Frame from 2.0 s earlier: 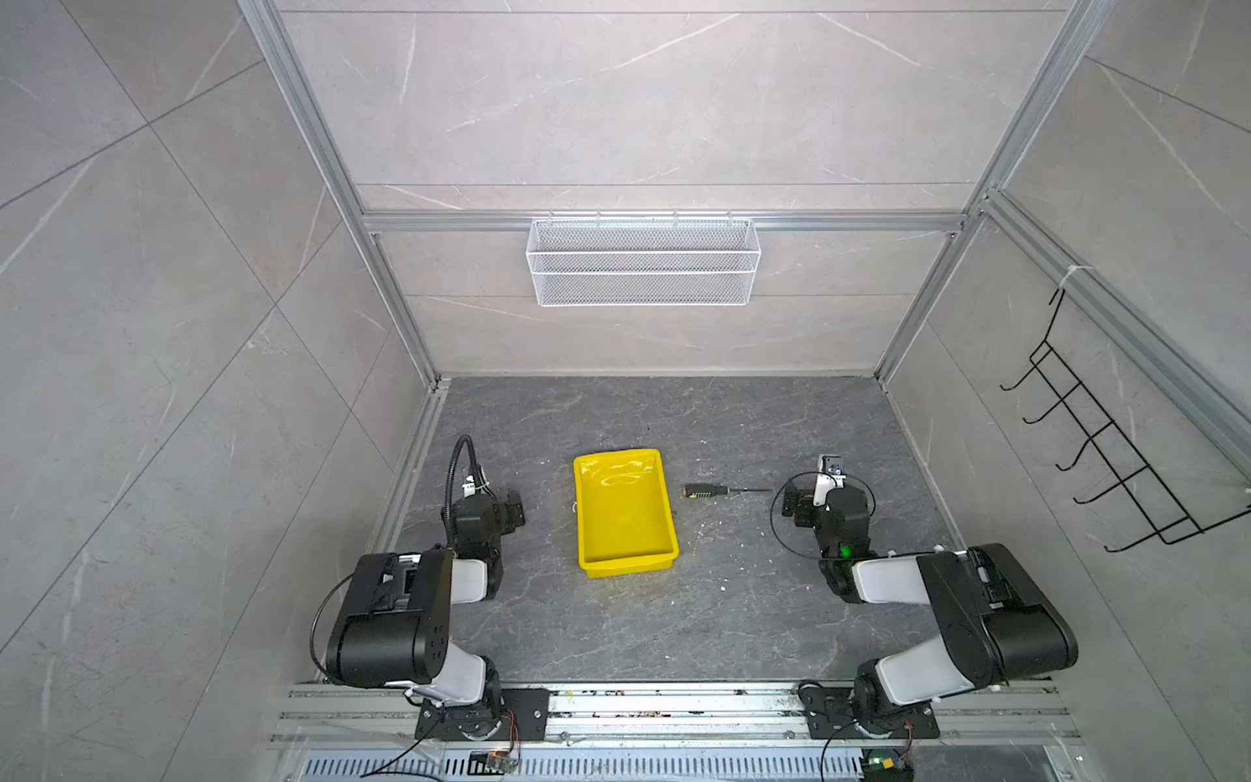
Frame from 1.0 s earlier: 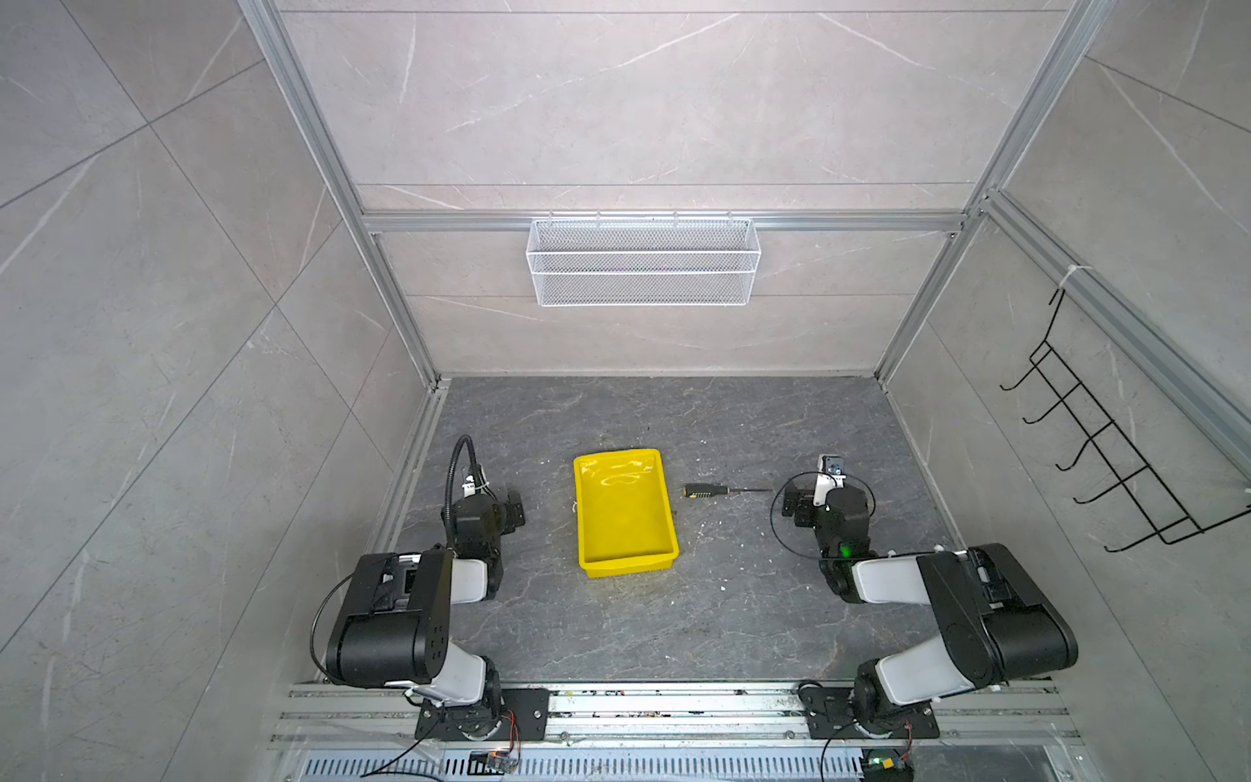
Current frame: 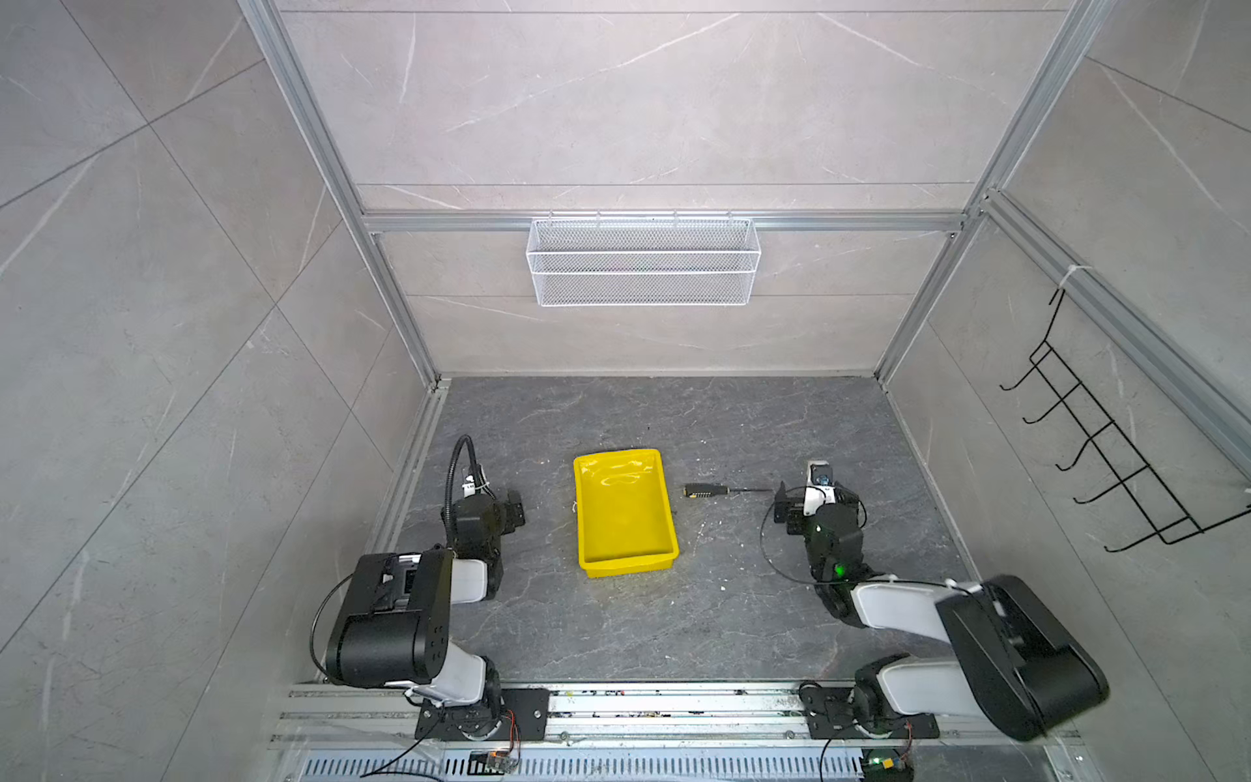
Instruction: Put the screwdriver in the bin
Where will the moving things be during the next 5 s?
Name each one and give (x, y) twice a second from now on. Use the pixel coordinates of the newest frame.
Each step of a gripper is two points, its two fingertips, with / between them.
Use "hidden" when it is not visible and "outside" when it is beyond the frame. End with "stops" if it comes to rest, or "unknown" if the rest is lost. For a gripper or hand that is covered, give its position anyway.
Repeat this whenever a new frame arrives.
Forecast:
left gripper: (465, 502)/(504, 497) (465, 502)/(504, 497) (483, 491)/(522, 487) (491, 491)/(530, 483) (502, 494)/(539, 483) (500, 502)/(535, 489) (500, 509)/(535, 495) (508, 493)/(540, 475) (515, 504)/(545, 488) stops
right gripper: (794, 500)/(835, 500) (792, 447)/(830, 456) (767, 454)/(798, 473) (746, 469)/(774, 496) (708, 470)/(726, 502) (703, 460)/(712, 493) (737, 462)/(744, 495) (727, 468)/(734, 500) (715, 460)/(724, 488) (707, 461)/(718, 489) (706, 471)/(716, 494)

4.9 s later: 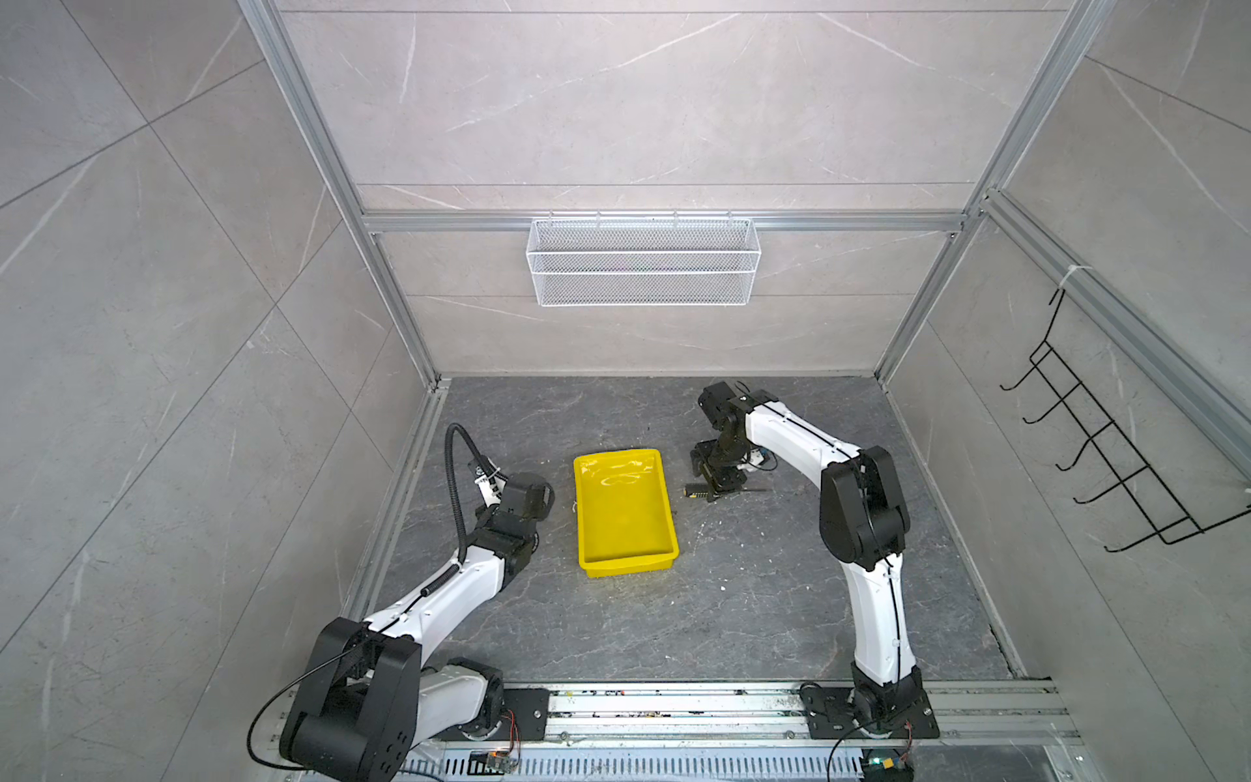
black-handled screwdriver: (725, 491) (724, 486) (736, 486) (732, 455) (676, 471) (635, 502) (647, 506) stops
yellow plastic bin: (625, 512) (625, 512) (625, 512) (625, 512) (625, 512) (625, 512) (631, 508) (635, 504) (647, 497) stops
left gripper: (520, 508)/(549, 493) (523, 502)/(552, 486) (525, 496)/(555, 481) (526, 496)/(555, 480) (527, 497)/(556, 482) (529, 497)/(559, 483) (532, 497)/(561, 485) (545, 493)/(573, 495) (581, 479)/(598, 491) (571, 477)/(591, 491) (569, 477)/(588, 491)
right gripper: (706, 469)/(715, 495) (709, 478)/(717, 493) (724, 485)/(735, 494) (722, 460)/(735, 464) (668, 479)/(681, 482) (627, 512)/(641, 514) (639, 515)/(653, 517) (645, 508)/(659, 510) (633, 508)/(667, 512) (657, 446)/(692, 452) (757, 447)/(798, 450)

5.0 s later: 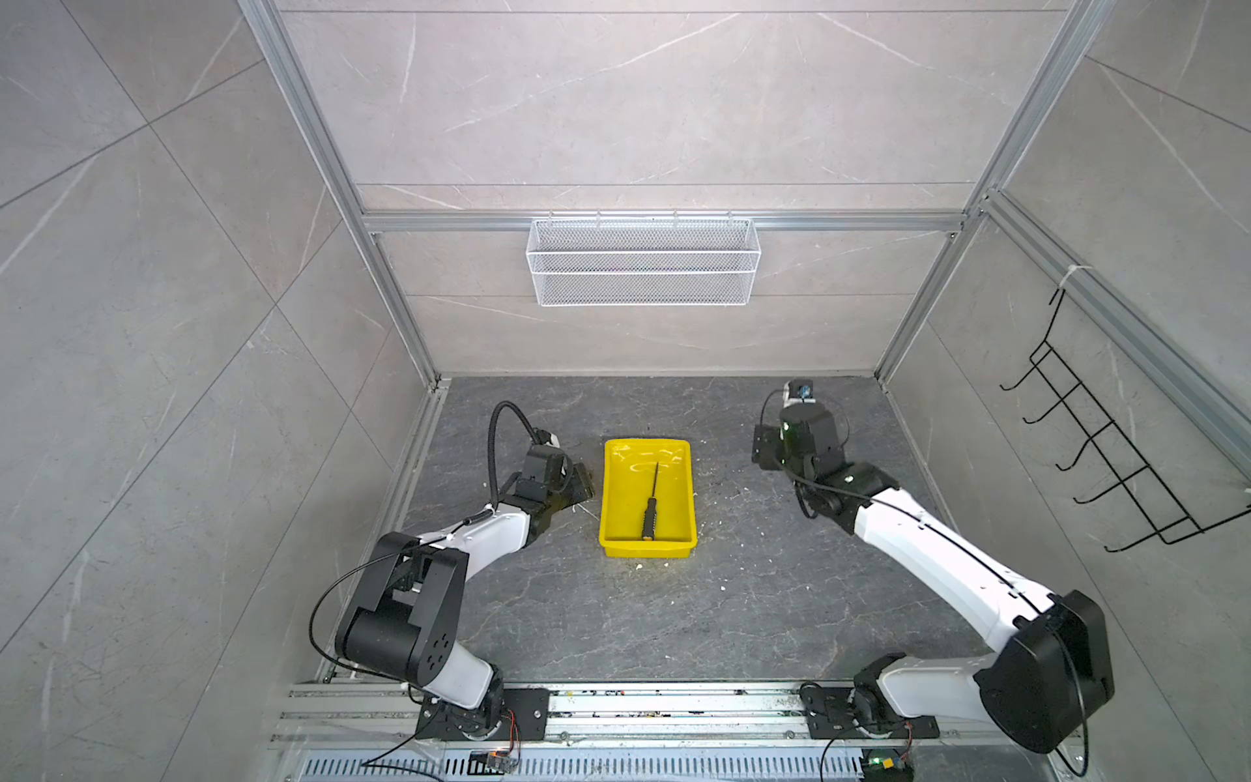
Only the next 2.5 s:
left gripper: (569, 477)/(588, 491) (566, 479)/(587, 492) (557, 481)/(583, 490) (543, 472)/(576, 472) (499, 499)/(537, 499) (470, 503)/(509, 500)
right gripper: (764, 448)/(805, 450) (790, 462)/(831, 464) (805, 492)/(846, 495) stops

